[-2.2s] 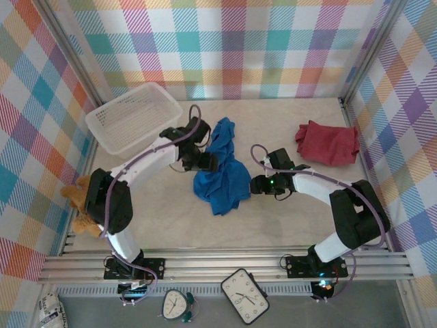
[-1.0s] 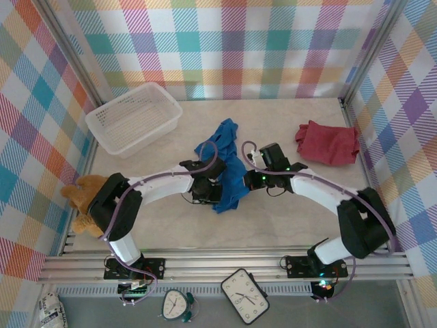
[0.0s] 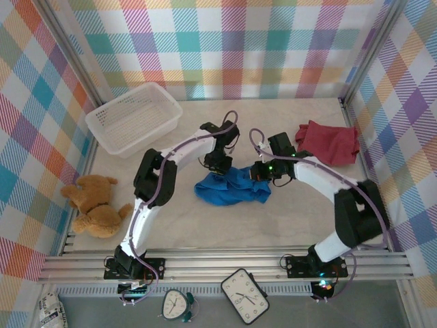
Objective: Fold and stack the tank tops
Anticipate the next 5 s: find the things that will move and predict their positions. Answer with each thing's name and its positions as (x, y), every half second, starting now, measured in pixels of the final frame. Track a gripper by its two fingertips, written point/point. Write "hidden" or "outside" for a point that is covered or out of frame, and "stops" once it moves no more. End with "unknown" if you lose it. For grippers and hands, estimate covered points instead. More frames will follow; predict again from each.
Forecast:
robot's left gripper: (219, 172)/(221, 173) (213, 164)/(226, 167) (225, 178)/(234, 182) (219, 178)/(226, 180) (222, 173)/(227, 175) (219, 171)/(219, 171) (204, 160)/(204, 160) (186, 162)/(187, 162) (176, 158)/(176, 158) (176, 168)/(176, 168) (184, 175)/(184, 175)
robot's right gripper: (251, 175)/(252, 175) (257, 166)/(261, 166) (260, 167)/(268, 167) (263, 176)/(271, 176) (261, 179)/(270, 180) (258, 180)/(267, 180) (259, 177)/(267, 175) (265, 171)/(269, 171) (275, 168)/(276, 168) (281, 164)/(282, 164) (270, 167)/(274, 166)

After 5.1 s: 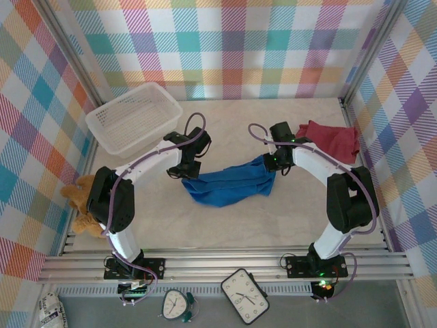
blue tank top: (231, 183) (231, 182) (231, 177) (231, 146) (229, 141) (231, 125) (237, 92) (232, 161) (229, 180) (228, 182) (228, 185)
robot's left gripper: (184, 175)/(184, 175) (183, 175)/(184, 175) (182, 167)/(182, 167) (148, 118)/(148, 118) (138, 91)/(138, 91) (160, 59)/(160, 59) (161, 44)/(161, 44) (175, 184)/(176, 184) (161, 196)/(161, 196) (154, 211)/(159, 209) (173, 203)/(182, 200)
robot's right gripper: (268, 166)/(272, 165) (266, 168)/(271, 167) (280, 156)/(280, 156) (308, 109)/(309, 109) (304, 87)/(304, 87) (290, 62)/(291, 62) (312, 51)/(313, 50) (270, 200)/(270, 200) (266, 224)/(267, 224) (262, 248)/(267, 247) (253, 220)/(261, 219)

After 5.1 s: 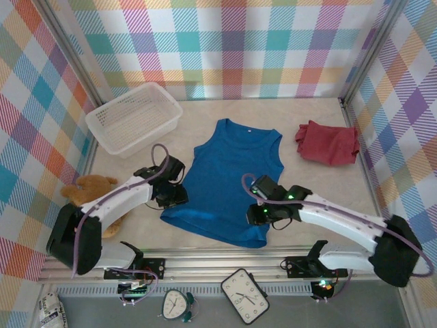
blue tank top: (228, 185) (228, 186) (223, 183) (219, 179) stops
robot's left gripper: (177, 203)/(184, 201) (179, 205)/(183, 204) (168, 187)/(174, 187) (165, 173)/(176, 173) (168, 203)/(178, 202) (164, 184)/(175, 184) (174, 190)/(187, 191) (178, 232)/(192, 234) (181, 239)/(191, 239) (187, 238)/(189, 238) (184, 236)/(184, 236)
robot's right gripper: (250, 219)/(257, 218) (255, 243)/(259, 242) (240, 214)/(252, 212) (245, 181)/(255, 182) (245, 181)/(253, 182) (245, 192)/(255, 193) (259, 193)/(271, 194) (260, 195)/(270, 196) (262, 198)/(270, 199) (264, 202)/(267, 202) (267, 202)/(268, 202)

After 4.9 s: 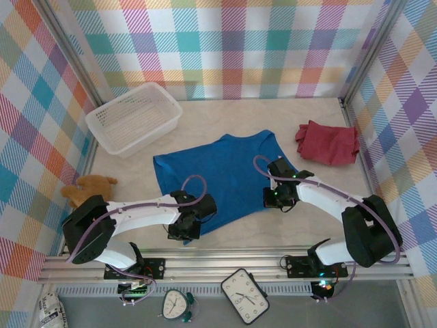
blue tank top: (220, 180) (220, 177) (220, 175) stops
robot's left gripper: (185, 238)/(185, 238) (181, 224)/(181, 224) (175, 212)/(175, 212) (172, 208)/(172, 208) (164, 208)/(170, 207) (168, 205)/(178, 204) (175, 209)/(181, 208) (171, 199)/(177, 198) (168, 191)/(178, 190) (169, 201)/(179, 200) (167, 204)/(175, 204)
robot's right gripper: (267, 204)/(268, 204) (259, 187)/(259, 187) (255, 176)/(255, 176) (247, 172)/(247, 172) (243, 168)/(244, 167) (242, 167)/(248, 167) (261, 170)/(270, 168) (289, 185)/(302, 189) (286, 175)/(293, 178) (286, 165)/(288, 166) (287, 163)/(291, 165)

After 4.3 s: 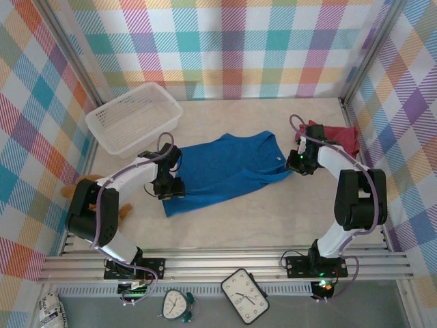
blue tank top: (218, 172) (218, 172) (219, 171) (220, 171) (221, 171) (225, 178) (231, 188) stops
robot's left gripper: (170, 197)/(180, 196) (168, 204)/(177, 203) (166, 204)/(176, 203) (176, 196)/(186, 194) (180, 200)/(190, 199) (206, 218)/(217, 217) (201, 224)/(213, 223) (170, 200)/(184, 198) (153, 187)/(164, 186) (155, 180)/(166, 179) (159, 180)/(167, 179)
robot's right gripper: (288, 167)/(290, 168) (285, 163)/(288, 164) (284, 157)/(291, 161) (265, 164)/(272, 168) (257, 165)/(264, 167) (261, 156)/(269, 158) (270, 175)/(279, 177) (262, 158)/(272, 157) (241, 151)/(247, 146) (235, 154)/(240, 147) (234, 153)/(238, 146)

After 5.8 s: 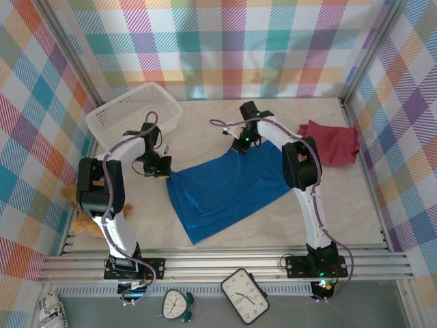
blue tank top: (234, 188) (235, 189) (236, 193) (237, 195) (237, 195) (237, 195) (237, 195) (240, 196) (241, 197) (231, 193) (215, 186)
robot's left gripper: (167, 176)/(167, 176) (173, 178)/(173, 178) (176, 192)/(176, 192) (179, 205)/(179, 205) (176, 213)/(181, 213) (183, 197)/(190, 196) (190, 201)/(193, 201) (193, 211)/(195, 212) (193, 207)/(201, 208) (196, 201)/(203, 202) (182, 197)/(190, 196)
robot's right gripper: (234, 149)/(235, 148) (240, 148)/(241, 147) (248, 156)/(249, 155) (252, 166)/(254, 165) (257, 179)/(263, 176) (280, 157)/(290, 157) (284, 150)/(288, 150) (289, 145)/(291, 145) (287, 152)/(296, 152) (265, 172)/(275, 172) (231, 169)/(240, 168)

